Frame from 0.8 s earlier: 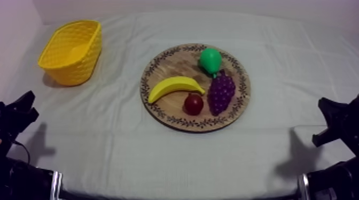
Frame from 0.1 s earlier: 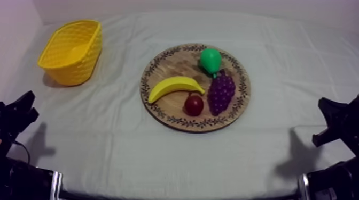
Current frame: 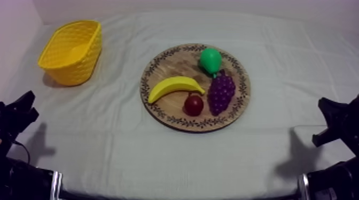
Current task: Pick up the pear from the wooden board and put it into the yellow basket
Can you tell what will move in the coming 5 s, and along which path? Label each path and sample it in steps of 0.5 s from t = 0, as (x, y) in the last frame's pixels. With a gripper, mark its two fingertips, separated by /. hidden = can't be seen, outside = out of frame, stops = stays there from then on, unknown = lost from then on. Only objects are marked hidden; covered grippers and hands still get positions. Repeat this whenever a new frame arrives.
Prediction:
robot's left gripper: (33, 96)/(33, 96) (33, 96)/(33, 96) (25, 85)/(25, 85) (16, 18)/(16, 18) outside outside outside (196, 18)/(204, 18) (198, 26)/(224, 27) (199, 37)/(228, 38) (198, 50)/(225, 51)

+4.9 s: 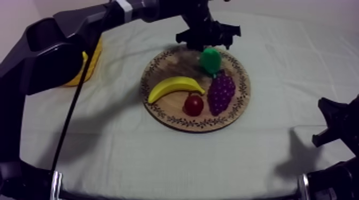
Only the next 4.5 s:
green toy pear: (210, 61) (205, 55) (199, 49) (177, 38) (91, 2) (62, 25) (73, 47) (76, 53) stops
robot's left gripper: (200, 48)/(227, 49) (200, 58)/(224, 59) (198, 61)/(221, 62) (172, 40)/(197, 37) (85, 7)/outside (57, 32)/(79, 21) (53, 41)/(79, 24) (41, 33)/(55, 25) (32, 68)/(33, 67) (36, 105)/(36, 105)

